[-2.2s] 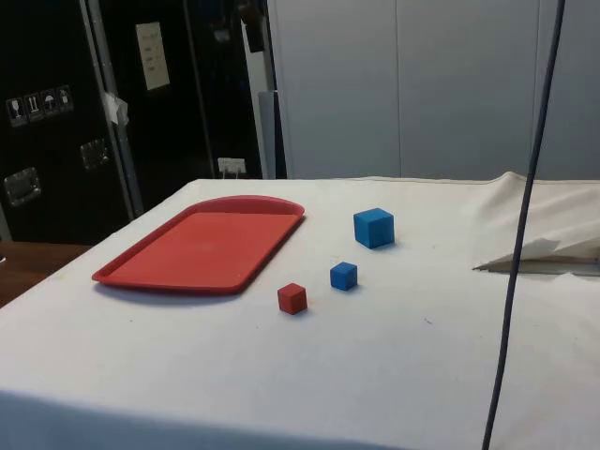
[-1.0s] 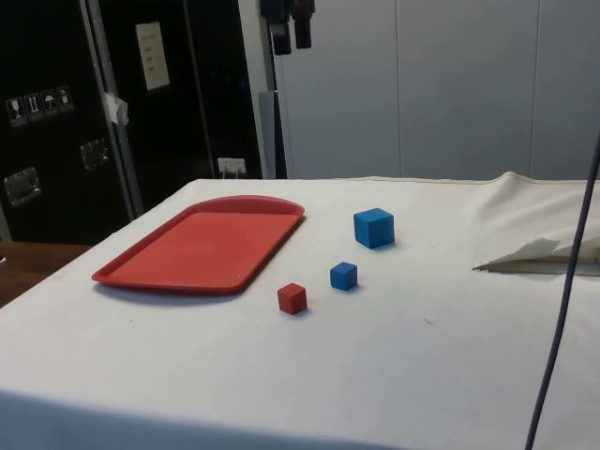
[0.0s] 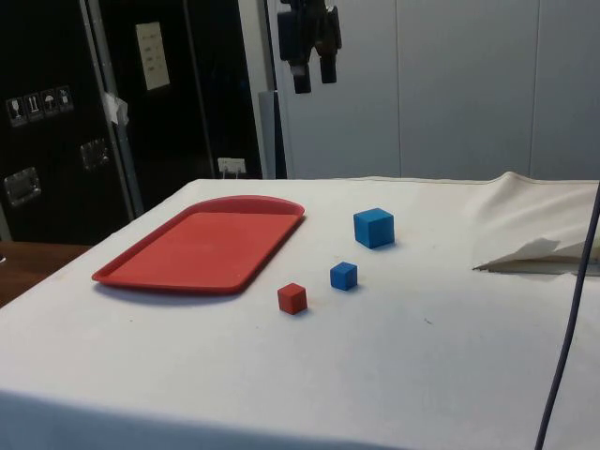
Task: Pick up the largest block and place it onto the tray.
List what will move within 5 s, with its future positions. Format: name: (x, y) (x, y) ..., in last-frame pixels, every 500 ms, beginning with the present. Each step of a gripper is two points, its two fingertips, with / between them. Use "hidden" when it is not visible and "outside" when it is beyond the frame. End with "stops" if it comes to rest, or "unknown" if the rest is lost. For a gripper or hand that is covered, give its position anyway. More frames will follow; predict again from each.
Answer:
robot gripper: (303, 91)/(329, 82) (310, 106)/(339, 95) (324, 123)/(352, 112) (339, 141)/(367, 128) (352, 166)/(381, 149) (355, 184)/(387, 166) (357, 203)/(393, 182) (358, 219)/(397, 197) (355, 228)/(396, 208) (352, 237)/(396, 218) (357, 239)/(388, 221)

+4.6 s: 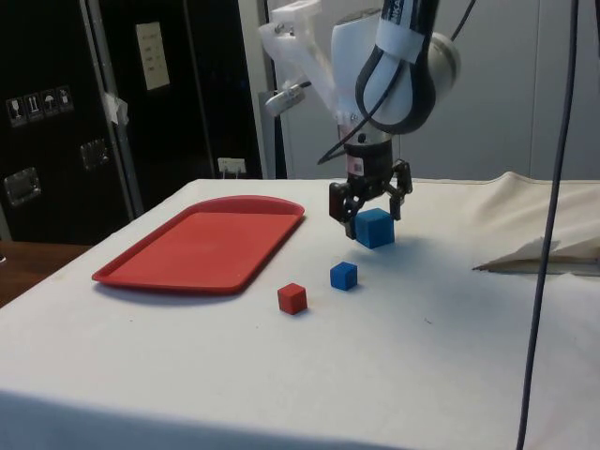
large blue block: (374, 228) (372, 229) (354, 217) (326, 201) (298, 185) (277, 176) (260, 178) (236, 184) (217, 199) (214, 217) (215, 226)
robot gripper: (352, 237)/(396, 218) (358, 240)/(386, 222) (340, 229)/(369, 211) (312, 213)/(341, 195) (284, 198)/(313, 178) (262, 188)/(292, 170) (246, 190)/(275, 172) (222, 197)/(251, 178) (204, 211)/(232, 193) (200, 230)/(229, 211) (201, 238)/(230, 219)

